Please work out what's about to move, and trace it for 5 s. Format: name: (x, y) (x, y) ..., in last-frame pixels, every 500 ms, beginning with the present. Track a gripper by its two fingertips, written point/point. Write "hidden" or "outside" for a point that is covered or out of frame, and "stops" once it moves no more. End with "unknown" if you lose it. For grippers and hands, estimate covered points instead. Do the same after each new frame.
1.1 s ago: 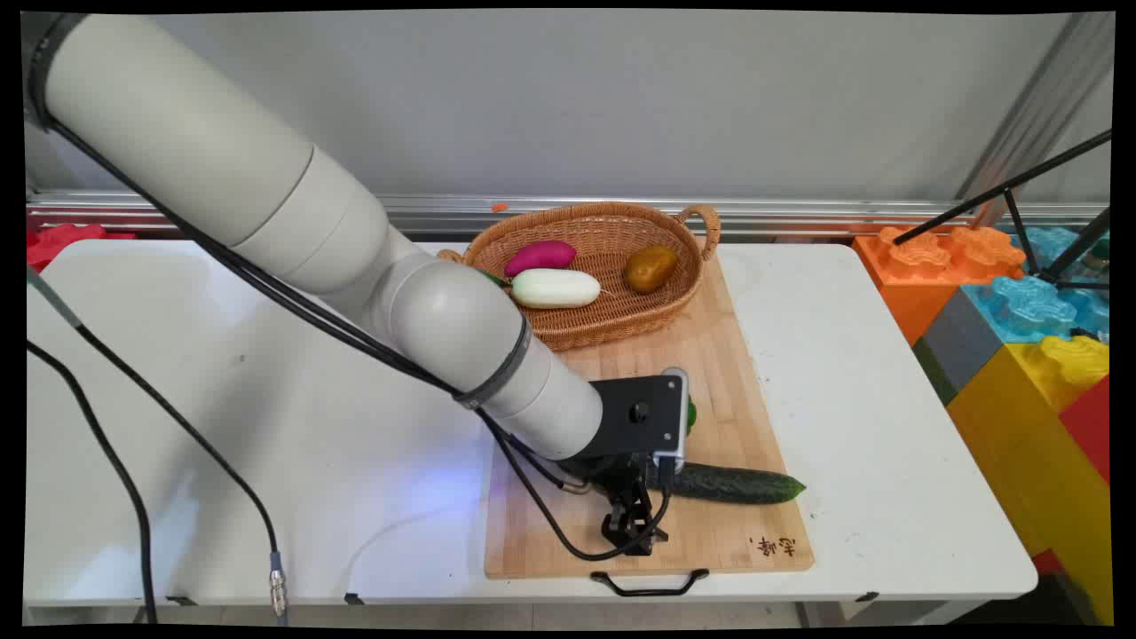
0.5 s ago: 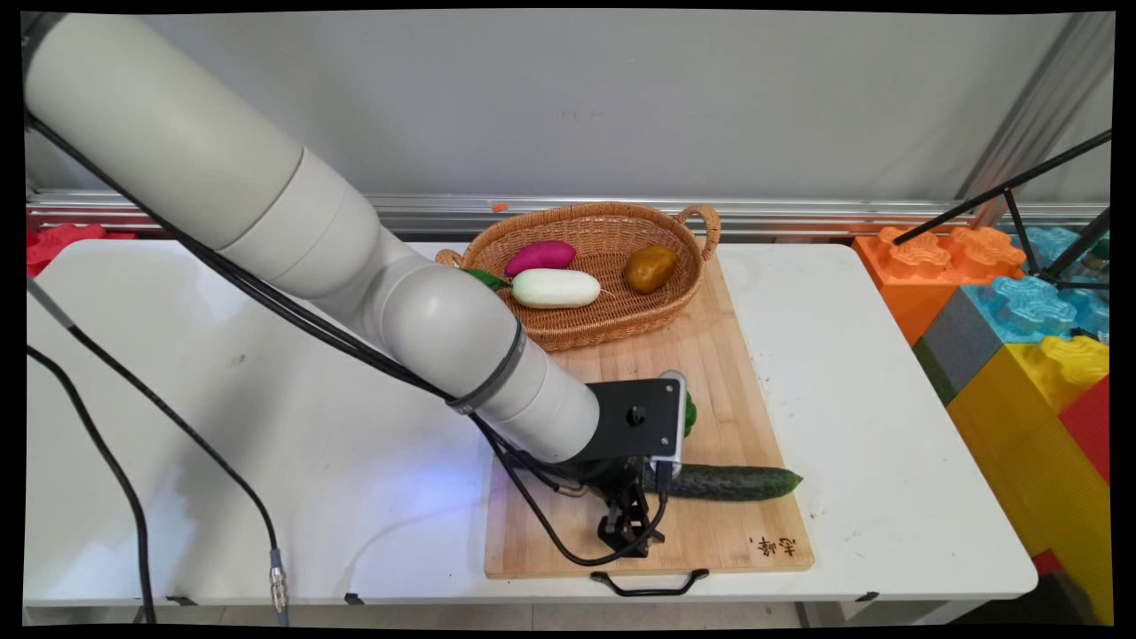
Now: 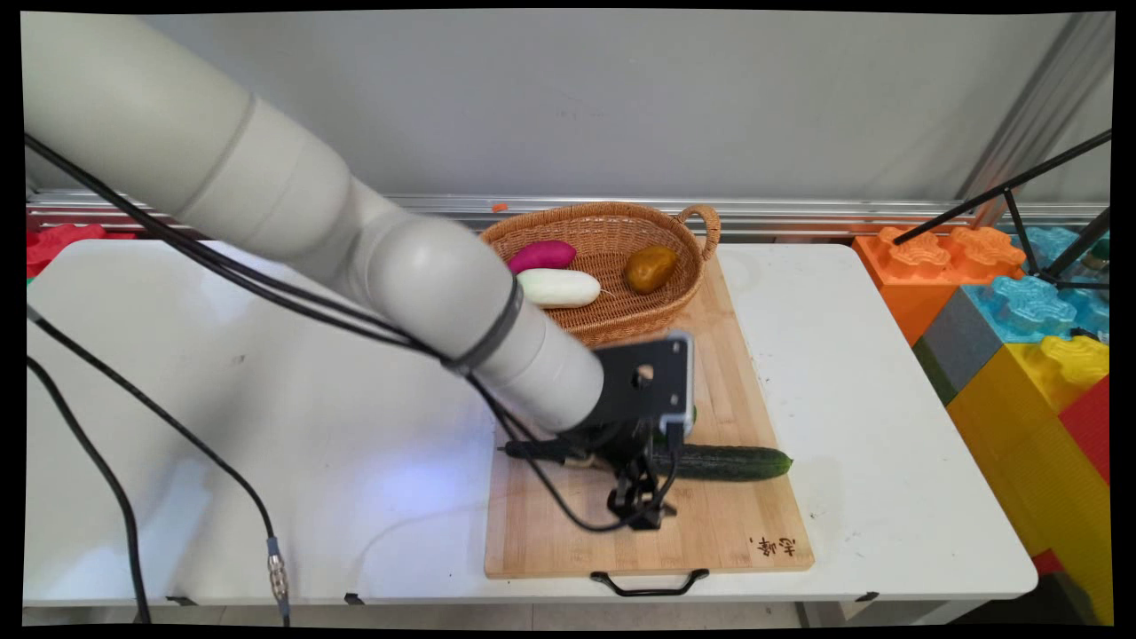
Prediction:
brown potato: (650, 268) (650, 268) (650, 268) (650, 268) (650, 268) (647, 263) (638, 248) (629, 234) (575, 285) (523, 339) (541, 369)
black two-finger gripper: (655, 518)/(646, 424) (670, 397)/(659, 315) (666, 298)/(651, 234) (657, 269)/(641, 219) (659, 273)/(641, 232) (661, 277)/(640, 241) (646, 268)/(629, 228) (631, 258)/(617, 216) (574, 310)/(564, 264) (519, 364)/(512, 316) (532, 396)/(527, 348)

